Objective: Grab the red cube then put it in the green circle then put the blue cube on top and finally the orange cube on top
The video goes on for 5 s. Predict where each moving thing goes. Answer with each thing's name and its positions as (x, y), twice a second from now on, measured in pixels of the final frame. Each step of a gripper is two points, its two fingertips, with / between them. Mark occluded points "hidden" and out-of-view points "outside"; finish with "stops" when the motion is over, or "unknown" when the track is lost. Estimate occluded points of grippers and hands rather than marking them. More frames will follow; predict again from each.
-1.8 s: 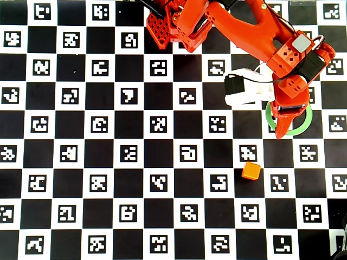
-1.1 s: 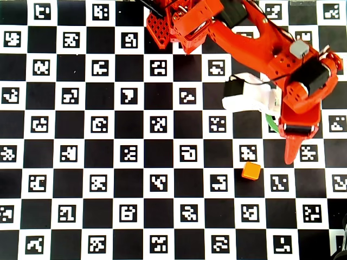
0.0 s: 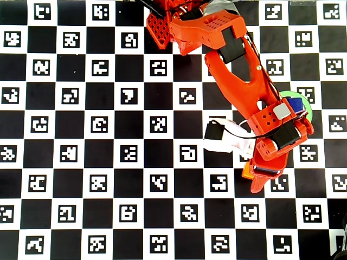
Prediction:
orange cube: (251, 171) hidden hidden hidden hidden hidden (261, 114) (282, 96) (295, 94) (299, 98) (301, 101)
red robot gripper: (254, 192)/(264, 158) (251, 194)/(259, 160) (250, 192)/(256, 162) (250, 185)/(254, 163) (246, 176)/(252, 158) (251, 152)/(254, 133) (263, 127)/(264, 106) (287, 108)/(284, 87) (301, 107)/(298, 86) (304, 111)/(301, 90) (306, 115)/(303, 93)

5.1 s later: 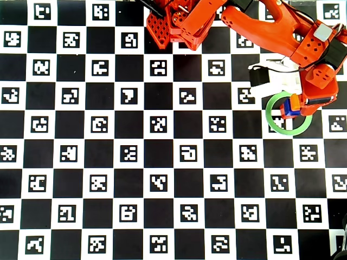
red robot gripper: (305, 115)/(302, 93) (301, 119)/(299, 97) (300, 116)/(298, 93) (304, 134)/(299, 92) (308, 129)/(301, 87) (280, 104)/(277, 84) (230, 102)/(226, 93) (195, 108)/(192, 105) (186, 114)/(182, 113) (185, 110)/(181, 110) (185, 105)/(181, 104)

